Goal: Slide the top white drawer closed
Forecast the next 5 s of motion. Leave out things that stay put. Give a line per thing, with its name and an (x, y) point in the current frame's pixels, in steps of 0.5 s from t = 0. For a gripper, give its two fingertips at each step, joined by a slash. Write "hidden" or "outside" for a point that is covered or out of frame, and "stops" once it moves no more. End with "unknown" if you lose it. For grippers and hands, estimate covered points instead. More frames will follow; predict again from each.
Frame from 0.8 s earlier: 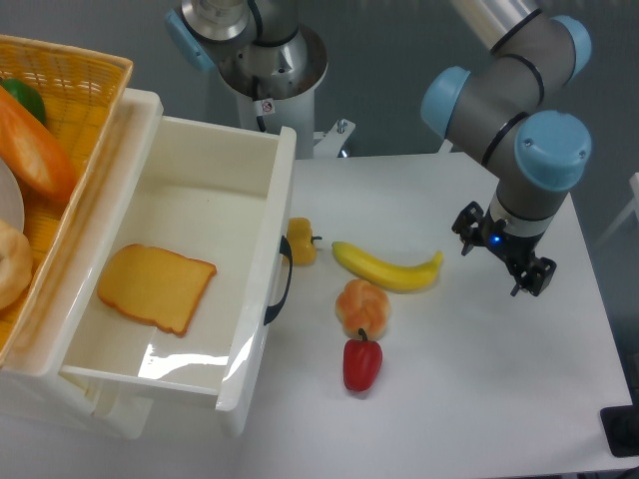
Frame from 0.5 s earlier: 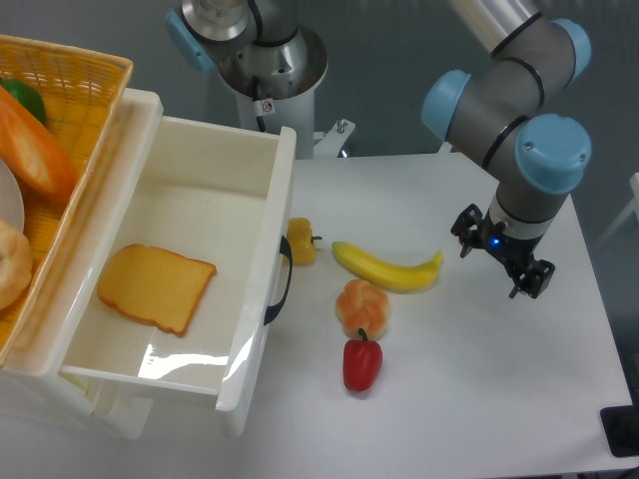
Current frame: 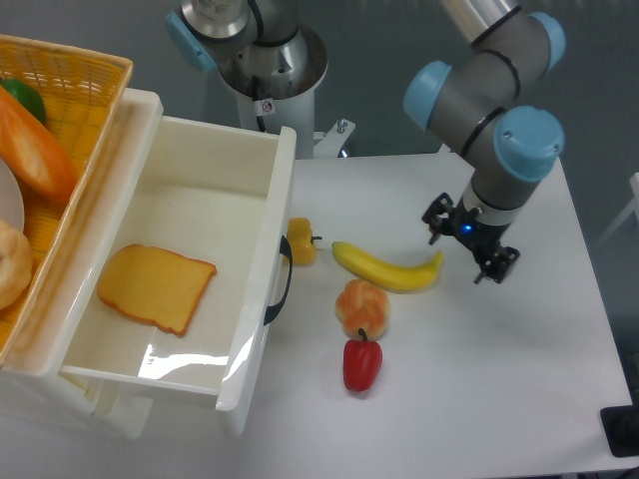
white drawer with black handle: (180, 265) (180, 265) (180, 265) (180, 265) (180, 265) (180, 265) (171, 263) (151, 261) (127, 259) (94, 255) (66, 250)
slice of toast: (156, 287) (156, 287) (156, 287) (156, 287) (156, 287) (156, 287) (148, 286) (130, 283) (107, 280) (76, 275) hidden
gripper: (478, 277)/(436, 242) (442, 283)/(394, 256) (364, 290)/(364, 290) (330, 295)/(330, 295) (314, 292)/(314, 292) (300, 283)/(300, 283) (283, 279)/(283, 279) (261, 274)/(261, 274) (239, 276)/(239, 276) (200, 272)/(200, 272) (172, 266)/(172, 266)

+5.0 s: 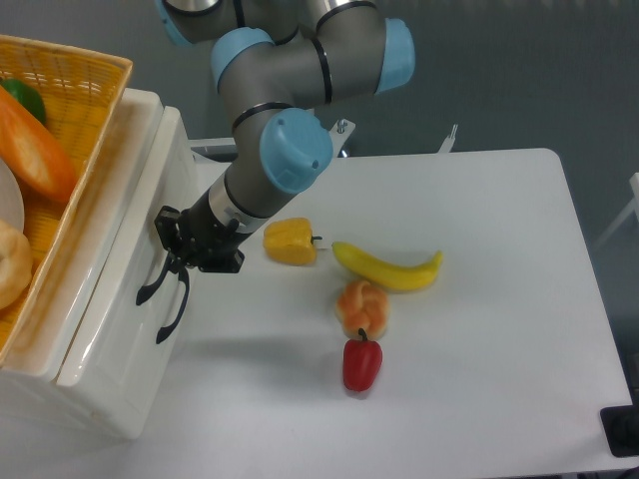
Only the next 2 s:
gripper: (172, 266)/(172, 266) (172, 268)/(172, 268) (259, 296)/(222, 277) (420, 316)/(362, 297) (529, 305)/(472, 284)

